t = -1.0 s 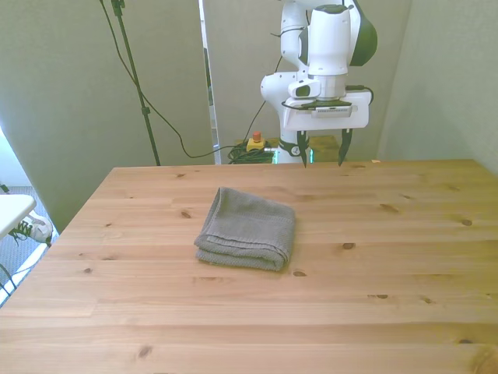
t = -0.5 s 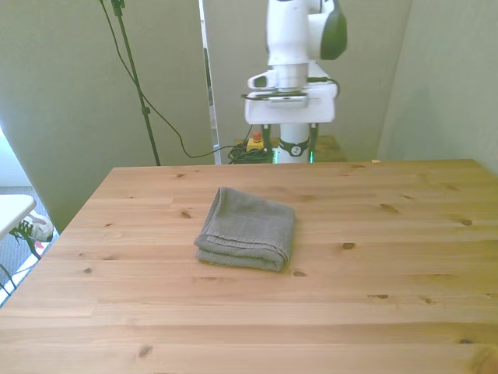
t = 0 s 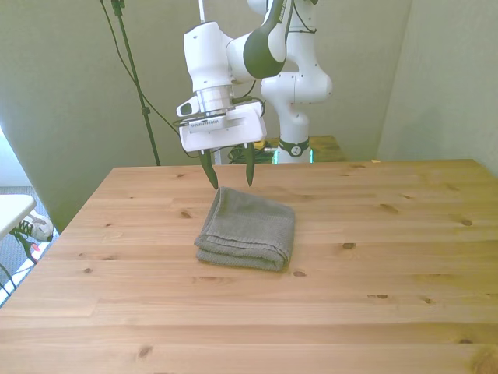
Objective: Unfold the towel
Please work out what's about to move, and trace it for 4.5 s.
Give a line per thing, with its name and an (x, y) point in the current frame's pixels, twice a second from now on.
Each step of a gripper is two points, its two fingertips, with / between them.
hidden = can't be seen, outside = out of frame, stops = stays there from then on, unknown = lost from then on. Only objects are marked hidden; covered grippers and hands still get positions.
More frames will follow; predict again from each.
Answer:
gray towel: (247, 230) (247, 230) (247, 230) (247, 230) (247, 230) (247, 231) (257, 232) (269, 234) (288, 237) (307, 241)
gripper: (218, 184)/(248, 181) (217, 198)/(247, 193) (216, 200)/(246, 195) (215, 200)/(245, 195) (222, 199)/(239, 197) (227, 198)/(233, 197) (241, 189)/(241, 189) (321, 182)/(321, 182) (371, 200)/(371, 200) (374, 200)/(377, 195)

